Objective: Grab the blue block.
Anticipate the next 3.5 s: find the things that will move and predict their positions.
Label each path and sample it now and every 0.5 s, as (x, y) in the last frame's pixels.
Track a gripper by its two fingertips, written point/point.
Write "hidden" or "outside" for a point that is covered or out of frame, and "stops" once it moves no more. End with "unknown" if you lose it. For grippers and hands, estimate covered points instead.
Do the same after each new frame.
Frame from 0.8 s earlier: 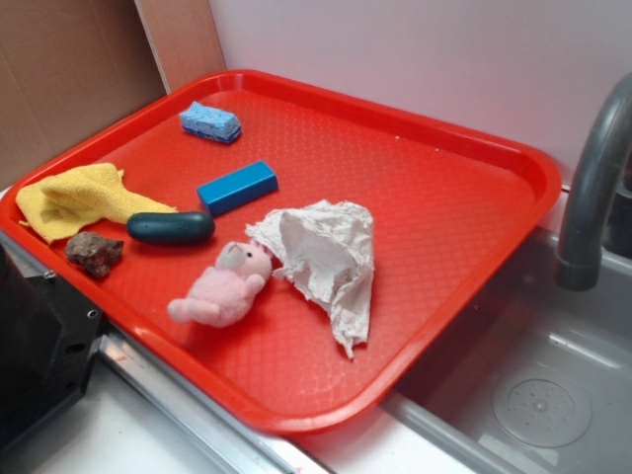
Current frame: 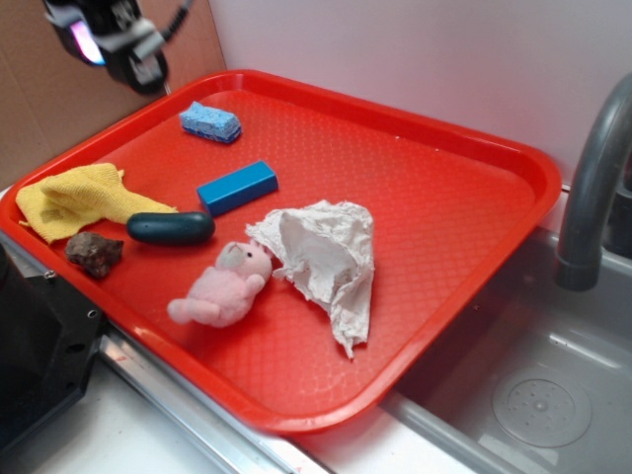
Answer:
blue rectangular block: (237, 189) (237, 189) (240, 190) (243, 190) (227, 168) (186, 84) (146, 1) hidden
robot's right gripper: (100, 52)/(143, 71) (161, 142)/(206, 165) (208, 183)/(246, 212) (246, 179)/(282, 208) (241, 167)/(269, 188) (191, 75)/(222, 95) outside outside

